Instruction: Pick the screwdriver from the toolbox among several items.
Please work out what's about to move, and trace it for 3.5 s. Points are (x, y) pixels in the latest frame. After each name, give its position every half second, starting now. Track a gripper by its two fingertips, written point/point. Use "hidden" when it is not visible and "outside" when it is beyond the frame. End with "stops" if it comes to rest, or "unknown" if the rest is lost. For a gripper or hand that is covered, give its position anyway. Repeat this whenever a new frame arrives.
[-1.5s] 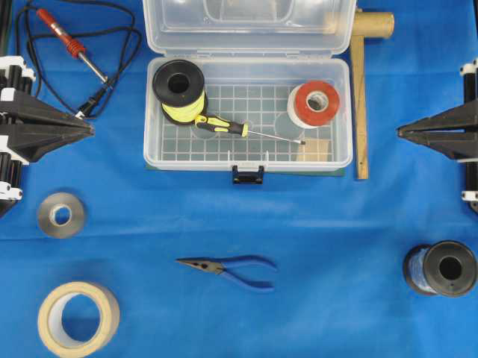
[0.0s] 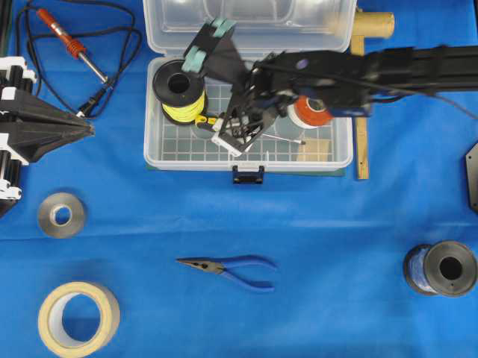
yellow and black screwdriver: (247, 131) (252, 132) (270, 135) (261, 202) hidden (235, 248) stops
robot's left gripper: (85, 129)/(85, 134) (85, 129)/(85, 134) (85, 122)/(85, 127) (86, 112)/(86, 117) (85, 109)/(85, 115) (80, 108)/(79, 113) stops
robot's right gripper: (225, 132)/(251, 102) (224, 132)/(237, 117) (238, 121)/(250, 107) (229, 207)/(237, 188) (208, 247)/(213, 230) (210, 262)/(221, 226) (243, 228)/(255, 178) (351, 206)/(352, 152)

